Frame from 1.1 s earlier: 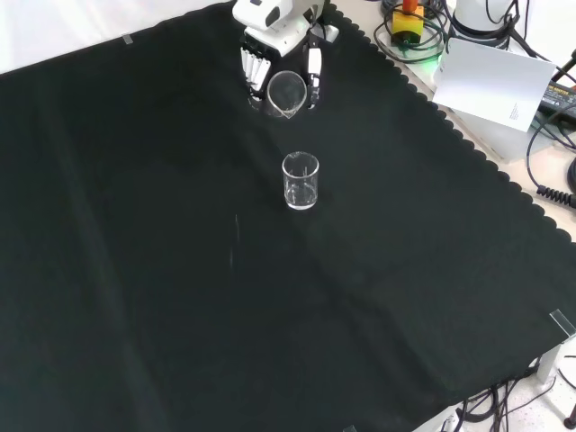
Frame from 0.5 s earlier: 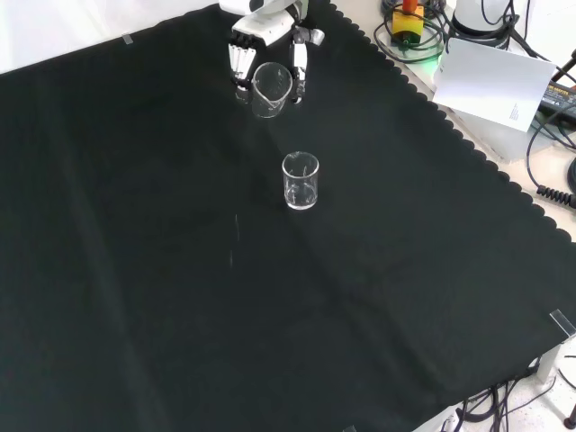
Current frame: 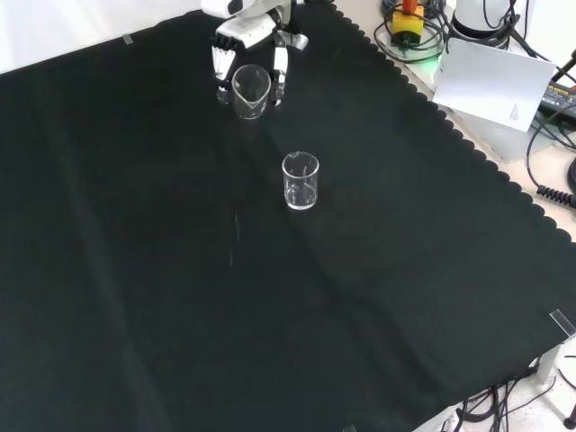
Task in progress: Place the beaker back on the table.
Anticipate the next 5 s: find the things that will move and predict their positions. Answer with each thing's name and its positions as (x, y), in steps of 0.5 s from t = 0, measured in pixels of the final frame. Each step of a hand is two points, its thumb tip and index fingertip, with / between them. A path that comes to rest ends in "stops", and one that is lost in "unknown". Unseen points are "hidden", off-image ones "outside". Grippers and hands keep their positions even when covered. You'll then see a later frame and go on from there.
clear glass beaker: (251, 92) (229, 123) (213, 148) (209, 160) (209, 165) (210, 167) (212, 166) (216, 166) (211, 164) (204, 160) (202, 158)
five-fingered robot hand: (277, 102)/(223, 95) (256, 130)/(202, 125) (240, 154)/(186, 150) (236, 165)/(182, 162) (235, 170)/(182, 168) (236, 172)/(183, 171) (238, 170)/(186, 170) (242, 172)/(188, 171) (237, 169)/(183, 167) (230, 164)/(176, 160) (227, 160)/(170, 158)

